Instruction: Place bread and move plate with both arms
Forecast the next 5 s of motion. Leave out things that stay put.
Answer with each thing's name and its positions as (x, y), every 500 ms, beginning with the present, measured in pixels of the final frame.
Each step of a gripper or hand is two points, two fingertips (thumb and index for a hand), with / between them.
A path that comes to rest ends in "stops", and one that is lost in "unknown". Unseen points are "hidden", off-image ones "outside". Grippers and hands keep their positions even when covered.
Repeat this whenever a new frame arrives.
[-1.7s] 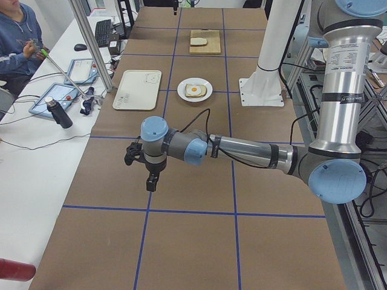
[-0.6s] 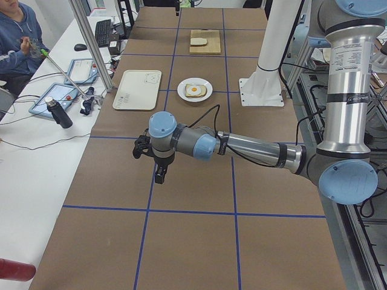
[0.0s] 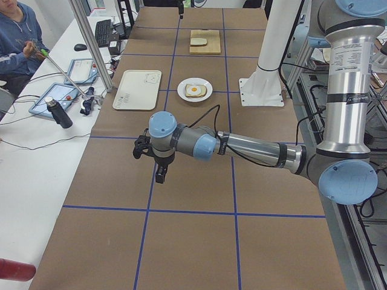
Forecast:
robot's left gripper: (162, 180)/(168, 161) (162, 181)/(168, 162) (162, 181)/(168, 162) (162, 179)/(167, 160) (161, 178)/(167, 159) (161, 177)/(167, 159) (161, 177)/(166, 158) (161, 175)/(167, 156) (163, 169)/(167, 150) stops
robot's right gripper: (182, 20)/(180, 16) (188, 28)/(187, 24) (195, 34)/(194, 31) (197, 38)/(197, 35) (197, 39)/(197, 36) (197, 40)/(197, 37) (197, 40)/(197, 39) (199, 40)/(199, 39) (199, 37)/(199, 37) (196, 38)/(196, 38) (195, 39)/(195, 37)

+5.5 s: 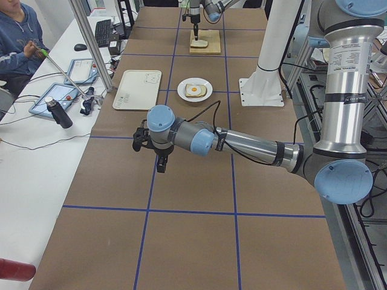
plain bread slice: (199, 43) (199, 44) (199, 44) (197, 43) (195, 42) (192, 45) (192, 60) (197, 72) (201, 84) (199, 85) (198, 86)
robot's right gripper: (196, 41)/(196, 39) (196, 41)/(196, 40) (197, 41)/(197, 41) (197, 39)/(197, 39) (196, 36)/(196, 36) (188, 36)/(188, 36) (188, 53)/(188, 53) (193, 70)/(193, 70) (196, 77)/(196, 77) (195, 79)/(195, 79) (193, 78)/(193, 78)

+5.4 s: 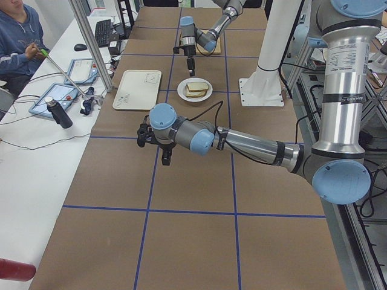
human hand on the left: (33, 44)/(37, 48) (31, 41)/(35, 45) (29, 40)/(33, 43) (28, 39)/(32, 42) (30, 41)/(34, 45) (36, 46)/(40, 50) (37, 48)/(41, 52) (37, 49)/(42, 53) (37, 50)/(43, 54) stops
robot's left gripper: (169, 158)/(171, 139) (178, 132)/(178, 116) (188, 106)/(185, 92) (190, 105)/(186, 91) (191, 106)/(186, 92) (193, 106)/(189, 93) (197, 104)/(193, 92) (200, 103)/(198, 94) stops
robot's right gripper: (190, 75)/(192, 75) (182, 58)/(184, 57) (181, 41)/(181, 40) (180, 31)/(179, 28) (179, 23)/(176, 18) (178, 16)/(175, 11) stops

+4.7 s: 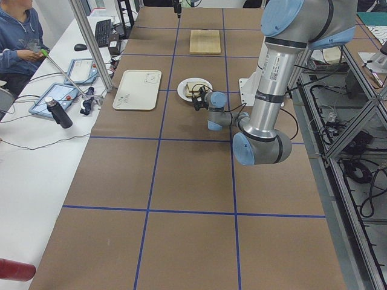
plain bread slice: (197, 87) (197, 87) (198, 87) (194, 82) (187, 73) (171, 75) (151, 77) (140, 77) stops
white round plate: (195, 90) (195, 90) (195, 89) (192, 85) (185, 77) (170, 78) (150, 81) (140, 82) (139, 79) stops
toast with fried egg: (195, 91) (196, 90) (196, 90) (193, 86) (186, 77) (170, 79) (151, 82) (141, 82) stops
human hand on the left: (36, 52)/(42, 56) (37, 52)/(43, 55) (37, 51)/(43, 54) (36, 51)/(41, 54) (33, 51)/(37, 55) (33, 52)/(37, 55) (33, 52)/(37, 55) (34, 53)/(38, 55) (35, 53)/(40, 55) (32, 57)/(36, 60) (30, 59)/(34, 63)
human hand on the right: outside outside outside outside (39, 53)/(43, 56) (39, 52)/(43, 56) (39, 52)/(42, 56) (39, 50)/(42, 55) (38, 48)/(40, 52) (34, 52)/(33, 57) (30, 54)/(30, 59)
robot's left gripper: (202, 101)/(200, 94) (203, 101)/(201, 95) (202, 99)/(201, 97) (201, 94)/(201, 94) (194, 85)/(193, 84) (173, 81)/(173, 81) (156, 84)/(155, 84) (152, 85)/(151, 85) (151, 82)/(151, 82) stops

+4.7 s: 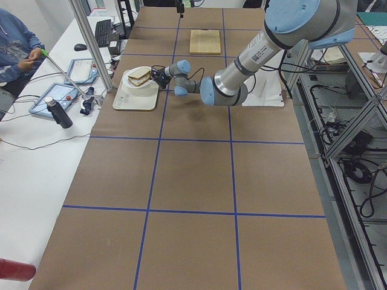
human hand on the right: (32, 54)/(30, 59) (29, 54)/(30, 60) (29, 55)/(30, 61) (31, 57)/(31, 62) (31, 57)/(31, 63) (31, 58)/(31, 64) (30, 59)/(31, 64) (31, 59)/(32, 64) (32, 59)/(34, 65) stops
robot's left gripper: (151, 80)/(151, 79) (152, 80)/(151, 78) (167, 83)/(159, 73) (170, 90)/(162, 78) (160, 103)/(155, 89) (156, 128)/(155, 113) (147, 158)/(151, 143) (136, 185)/(144, 168) (159, 181)/(164, 162) (169, 181)/(174, 161) (170, 177)/(174, 157)
robot's right gripper: (181, 18)/(178, 13) (182, 18)/(178, 13) (182, 19)/(178, 14) (181, 21)/(178, 16) (181, 20)/(178, 16) (180, 19)/(177, 14) (176, 12)/(173, 7) (172, 3)/outside (173, 1)/outside (175, 4)/outside (177, 12)/(175, 6)

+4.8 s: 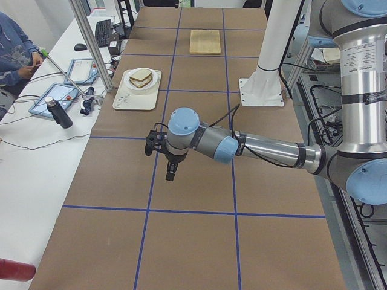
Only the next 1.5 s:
robot's right gripper: (176, 9)/(175, 3) (178, 14)/(176, 8) stops

